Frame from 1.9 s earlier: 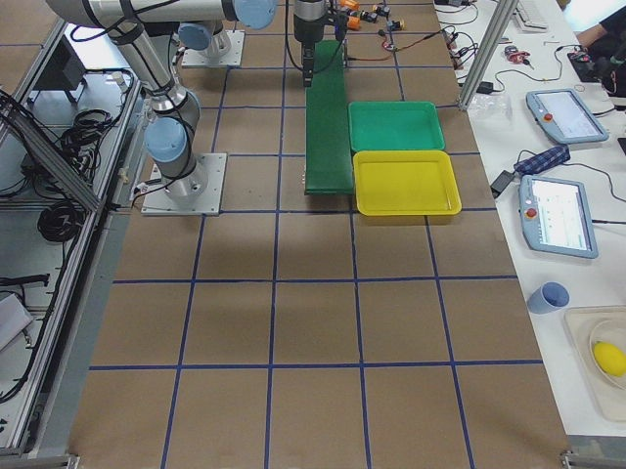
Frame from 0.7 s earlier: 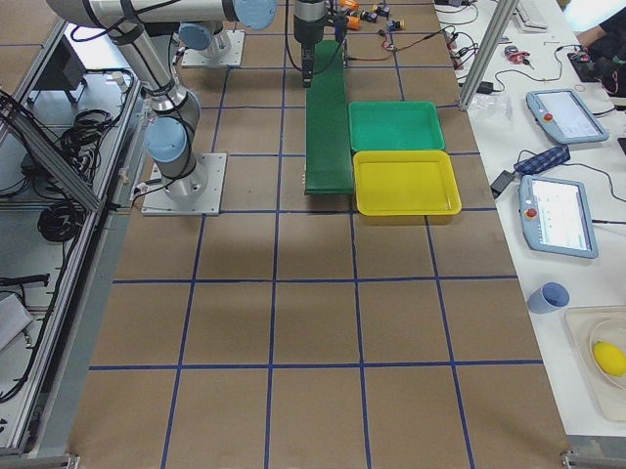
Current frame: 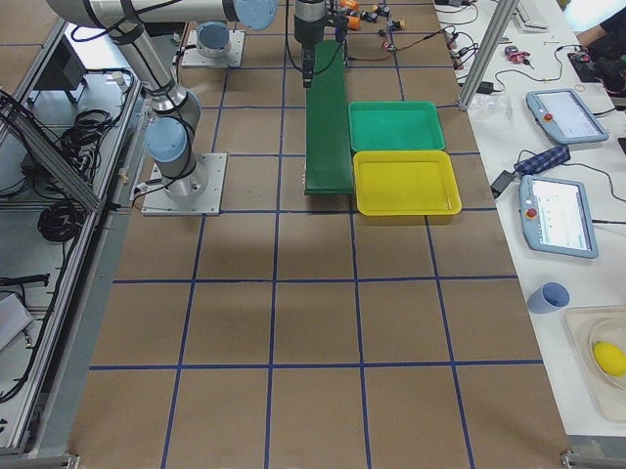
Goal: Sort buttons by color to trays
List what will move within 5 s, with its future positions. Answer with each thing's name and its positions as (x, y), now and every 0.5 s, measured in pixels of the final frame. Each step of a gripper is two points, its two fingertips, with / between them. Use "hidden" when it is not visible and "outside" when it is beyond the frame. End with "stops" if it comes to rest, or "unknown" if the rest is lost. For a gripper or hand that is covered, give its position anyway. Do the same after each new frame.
plain orange cylinder: (352, 22) (353, 22) (354, 22) (348, 26) (341, 32) (334, 37) (331, 42) (328, 46) (326, 49) (325, 52) (325, 56)
robot's left gripper: outside (350, 6)/(344, 15) (357, 17)/(350, 26) (355, 27)/(350, 34) (349, 26)/(346, 30) (339, 42)/(330, 44) (330, 48)/(320, 49) (338, 44)/(320, 46) (342, 20)/(322, 23) (362, 8)/(348, 14) (374, 17)/(371, 25)

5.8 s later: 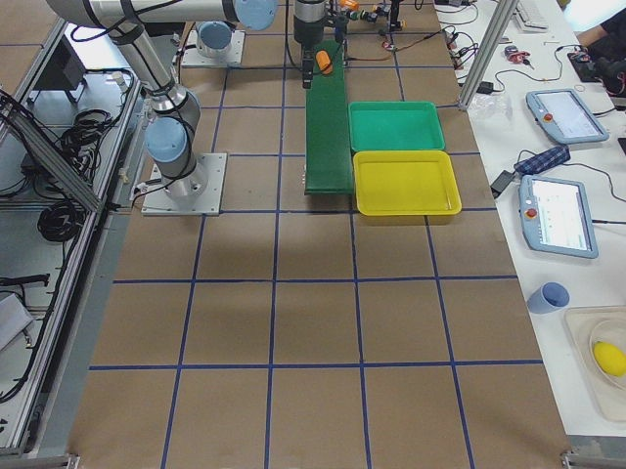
plain orange cylinder: (324, 62) (324, 65) (324, 69) (324, 72) (324, 74) (324, 77) (324, 81) (324, 84) (325, 87) (325, 91) (325, 95)
yellow push button: (395, 24) (388, 22) (382, 19) (361, 22) (332, 31) (330, 39) (329, 48) (329, 54) (329, 57) (329, 60) (329, 64)
robot's left gripper: (393, 25)/(393, 33) (393, 29)/(393, 32) (384, 21)/(384, 24) (347, 23)/(347, 27) (329, 37)/(330, 42) (325, 44)/(326, 49) (331, 23)/(332, 32) outside/(344, 8) (365, 1)/(359, 10) (375, 10)/(368, 19) (371, 21)/(366, 27)

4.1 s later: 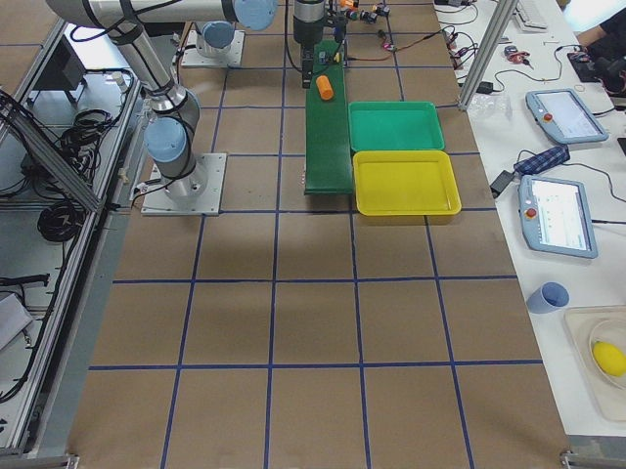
plain orange cylinder: (325, 88) (325, 92) (325, 96) (325, 100) (325, 103) (325, 107) (326, 110) (326, 114) (326, 119) (326, 123) (327, 127)
yellow push button: (329, 58) (329, 61) (329, 65) (330, 68) (330, 71) (330, 74) (330, 77) (330, 81) (330, 85) (331, 89) (332, 93)
green push button: (368, 17) (365, 15) (362, 14) (358, 14) (348, 21) (338, 29) (331, 34) hidden hidden hidden hidden
robot's left gripper: (370, 2)/(363, 11) (374, 15)/(368, 23) (370, 22)/(366, 26) (359, 18)/(356, 21) (337, 23)/(337, 27) (328, 42)/(328, 46) (328, 47)/(329, 55) (336, 22)/(335, 32) outside/(344, 5) outside/(345, 5) (353, 7)/(344, 12)
robot's right gripper: (307, 68)/(306, 88) (306, 69)/(306, 88) (307, 69)/(306, 88) (307, 69)/(306, 88) (307, 69)/(307, 88) (307, 69)/(307, 88) (307, 69)/(307, 88) (307, 69)/(307, 88) (317, 75)/(316, 93) (321, 83)/(321, 102) (330, 89)/(330, 108)

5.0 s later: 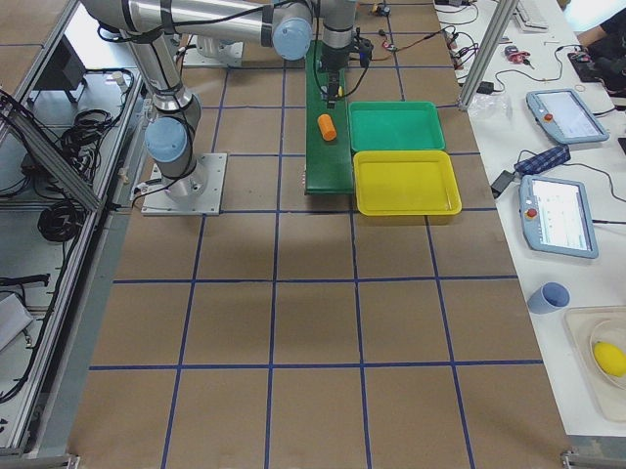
plain orange cylinder: (327, 127) (327, 132) (327, 136) (327, 140) (328, 144) (328, 150) (328, 154) (328, 158) (328, 162) (328, 167) (329, 171)
yellow push button: (332, 93) (332, 96) (332, 100) (332, 104) (333, 108) (333, 112) (333, 114) (334, 116) (364, 127) (388, 147) (397, 175)
robot's left gripper: (353, 6)/(344, 12) (349, 5)/(343, 8) outside (338, 8)/(336, 13) (329, 27)/(327, 32) (328, 41)/(318, 43) (330, 50)/(318, 51) (339, 29)/(320, 32) outside outside/(343, 3) (351, 8)/(345, 15)
robot's right gripper: (330, 89)/(330, 107) (330, 91)/(330, 110) (329, 97)/(327, 115) (330, 93)/(326, 111) (328, 98)/(324, 115) (326, 103)/(323, 120) (325, 109)/(322, 124) (325, 115)/(323, 122) (349, 120)/(348, 127) (384, 152)/(384, 160) (388, 175)/(389, 184)

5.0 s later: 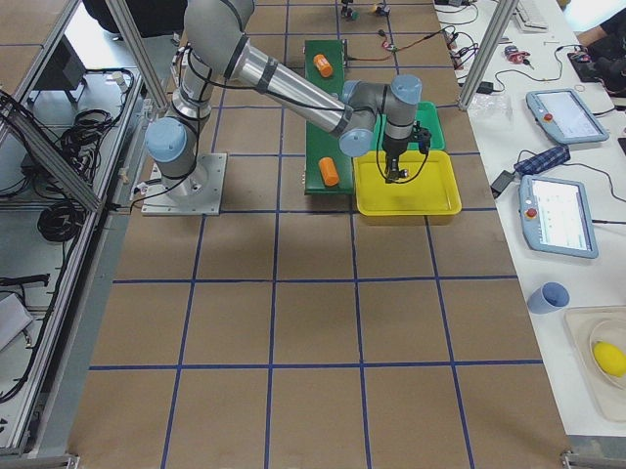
plain orange cylinder: (329, 171) (329, 176) (329, 182) (334, 199) (340, 220) (340, 230) (335, 233) stops
orange cylinder with white print: (322, 65) hidden hidden hidden hidden hidden hidden hidden hidden (325, 98) (325, 101)
yellow push button: (397, 175) (390, 182) (382, 190) stops
green push button: hidden hidden (329, 110) (329, 113) (329, 117) (329, 120) (331, 124) (340, 126) (362, 128) (384, 129) (386, 132)
robot's left gripper: (351, 7)/(345, 15) (346, 14)/(343, 18) (339, 15)/(337, 18) (327, 28)/(327, 32) (318, 47)/(320, 52) (319, 45)/(322, 53) (341, 7)/(344, 16) outside/(375, 1) outside/(377, 6) (383, 4)/(377, 13) (384, 10)/(378, 18)
robot's right gripper: (389, 175)/(389, 183) (386, 172)/(386, 188) (371, 135)/(372, 154) (344, 108)/(346, 125) (335, 103)/(336, 120) (332, 111)/(334, 128) (331, 117)/(331, 129) (342, 117)/(343, 125) (375, 113)/(376, 121) (388, 125)/(389, 133) (383, 113)/(385, 130)

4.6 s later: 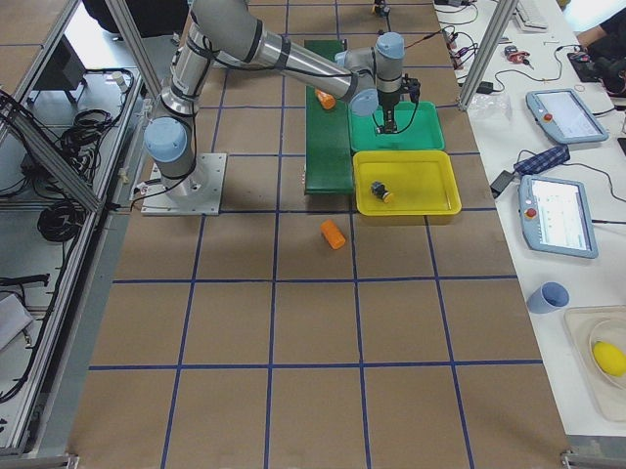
orange cylinder with white print: (325, 98) (325, 101) (325, 105) (325, 108) (325, 112) (326, 116) (326, 120) (326, 124) (326, 129) (326, 133) (327, 137)
green push button: hidden hidden hidden (324, 83) (324, 86) (324, 90) (324, 94) (325, 97) (325, 101) (325, 105) (327, 108)
robot's left gripper: (383, 5)/(378, 14) (384, 11)/(379, 18) (375, 13)/(373, 16) (346, 15)/(346, 17) (327, 29)/(328, 32) (328, 44)/(328, 48) (333, 34)/(334, 43) (336, 1)/(337, 11) outside/(334, 3) outside/(335, 1) outside
robot's right gripper: (388, 125)/(389, 134) (382, 111)/(383, 129) (353, 96)/(352, 113) (344, 92)/(343, 110) (344, 95)/(343, 112) (345, 95)/(344, 112) (341, 97)/(340, 114) (337, 100)/(336, 117) (336, 99)/(335, 117) (334, 96)/(332, 115) (333, 97)/(330, 115)

